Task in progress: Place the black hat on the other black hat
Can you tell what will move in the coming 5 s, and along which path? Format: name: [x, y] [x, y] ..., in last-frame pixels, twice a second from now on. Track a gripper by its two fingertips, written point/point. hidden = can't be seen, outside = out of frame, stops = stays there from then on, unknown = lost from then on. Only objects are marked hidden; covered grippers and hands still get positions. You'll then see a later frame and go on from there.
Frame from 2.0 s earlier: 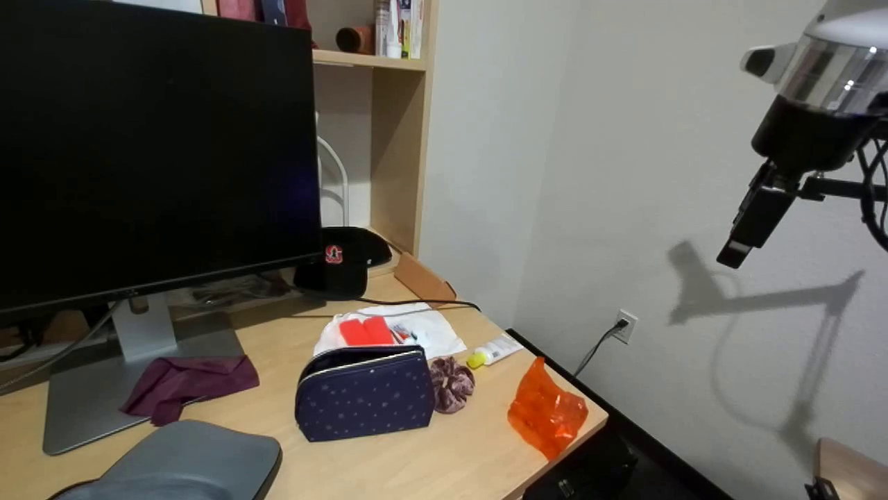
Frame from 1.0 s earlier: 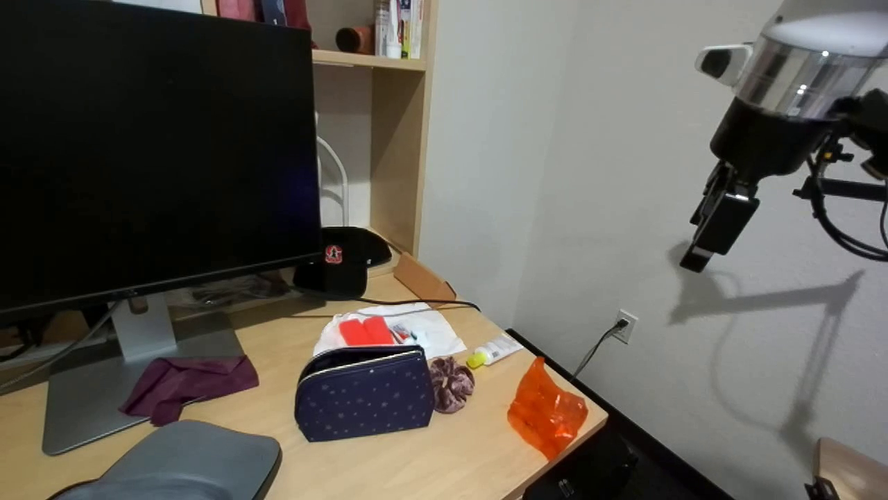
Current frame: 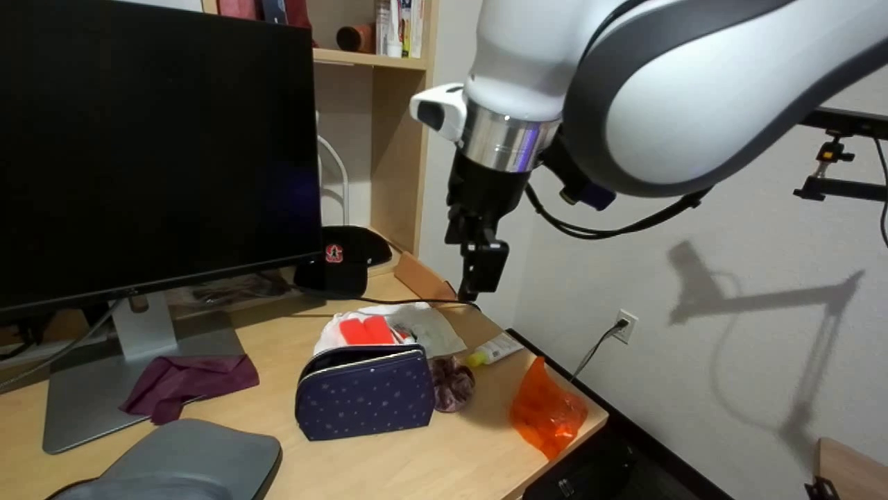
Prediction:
black baseball cap with round white logo: [166, 478] [166, 478] [166, 478] [166, 478] [166, 478] [166, 478] [166, 478] [166, 478] [166, 480] [137, 483] [97, 476]
gripper: [452, 245]/[464, 297] [344, 295]/[374, 354] [312, 322]/[351, 381] [276, 383]/[326, 440] [205, 476]/outside [210, 490]/outside [234, 478]/outside [234, 473]/outside [237, 487]/outside [214, 467]/[219, 474] [186, 447]/[189, 455]

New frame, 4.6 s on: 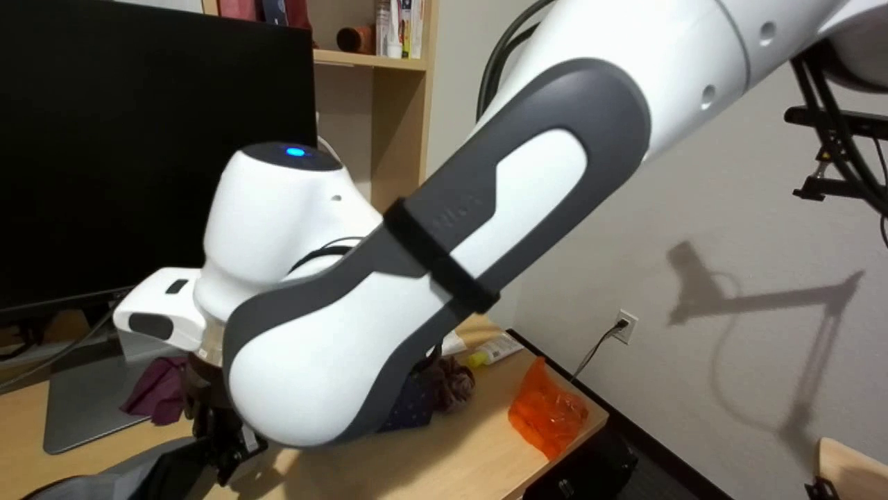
black baseball cap with round white logo: [128, 483] [91, 475] [86, 478] [183, 377] [267, 287] [273, 276] [346, 194] [395, 198] [381, 200] [356, 195] [356, 205]
gripper: [205, 459]/[209, 465] [188, 443]/[191, 451] [177, 450]/[180, 458] [249, 333]/[250, 339] [356, 308]/[355, 313] [354, 301]/[353, 306] [393, 230]/[392, 232] [432, 225]/[429, 226] [411, 228]/[409, 228] [381, 217]/[379, 216] [368, 218]/[366, 216]

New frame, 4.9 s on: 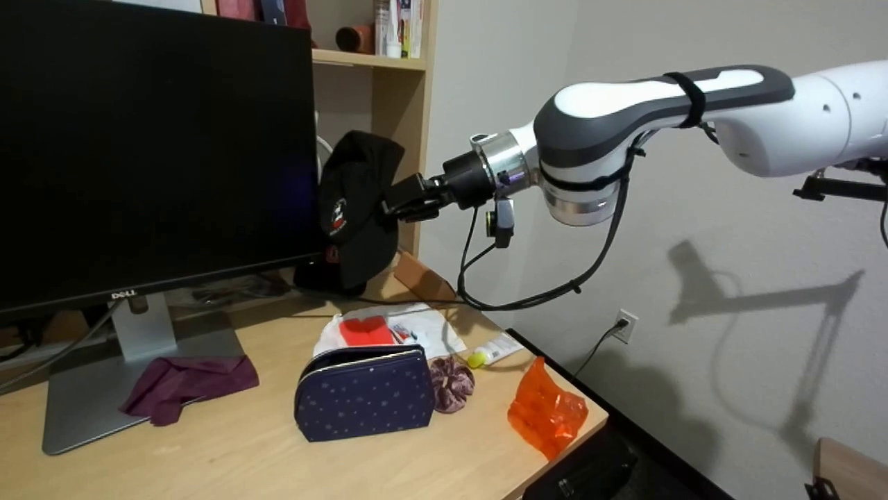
black baseball cap with round white logo: [359, 206] [348, 204] [342, 212] [343, 218] [314, 205] [300, 207] [296, 245] [289, 293] stops
gripper: [374, 223]/[372, 222] [357, 205]/[356, 202] [354, 203]/[353, 201] [382, 204]/[380, 201] [358, 198]/[356, 195] [342, 162]/[341, 158] [353, 205]/[352, 198] [347, 221]/[342, 204] [377, 199]/[367, 179] [414, 181]/[400, 161] [443, 149]/[428, 127]

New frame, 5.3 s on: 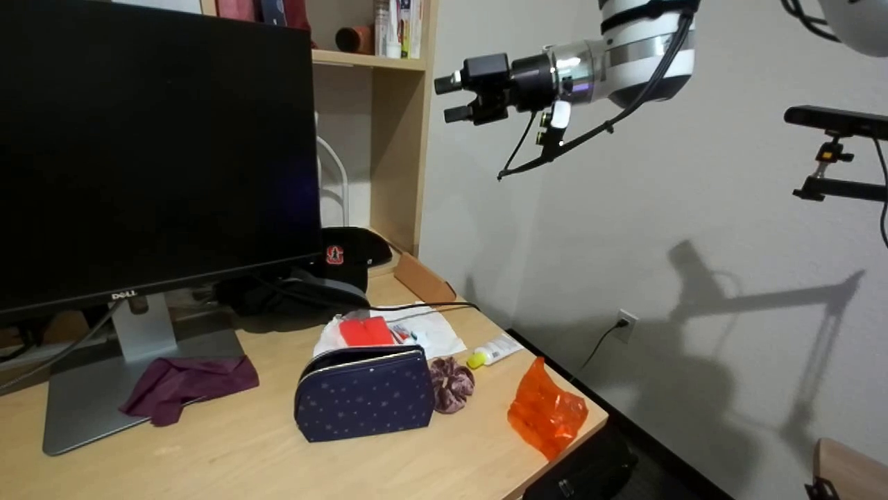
gripper: [445, 117]/[436, 89] [452, 124]/[439, 102] [442, 134]/[415, 128] [456, 160]/[424, 166] [471, 202]/[442, 214] [469, 254]/[446, 276] [429, 274]/[411, 309] [427, 275]/[408, 310] [392, 280]/[375, 316] [379, 280]/[362, 314] [362, 286]/[347, 314]

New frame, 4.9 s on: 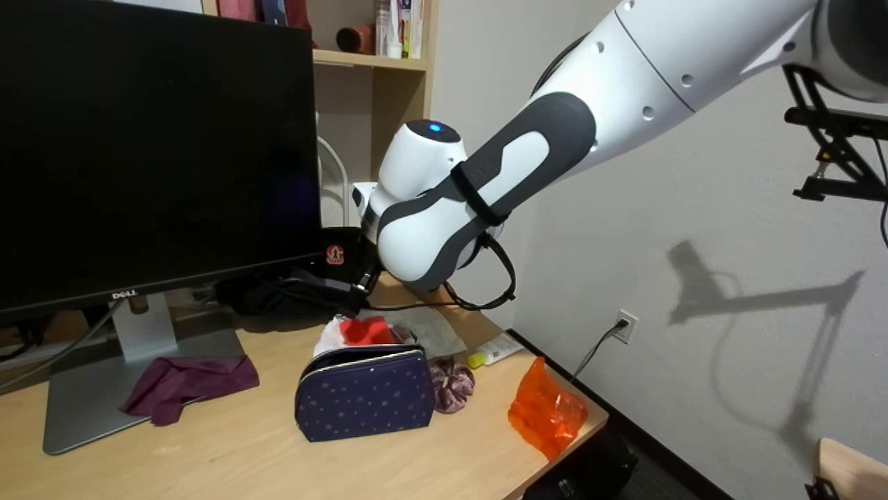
black baseball cap with round white logo: [289, 293] [289, 293] [292, 287] [307, 275] [337, 264] [343, 260] [347, 263] [358, 268] [362, 269] stops
gripper: [366, 283]/[350, 315] [356, 293]/[347, 308] [350, 300]/[349, 302] [348, 284]/[346, 286] [388, 268]/[385, 268] [391, 252]/[388, 251] [394, 254]/[392, 252] [422, 259]/[420, 257] [445, 261]/[433, 258] [428, 245]/[399, 238] [445, 229]/[408, 221]

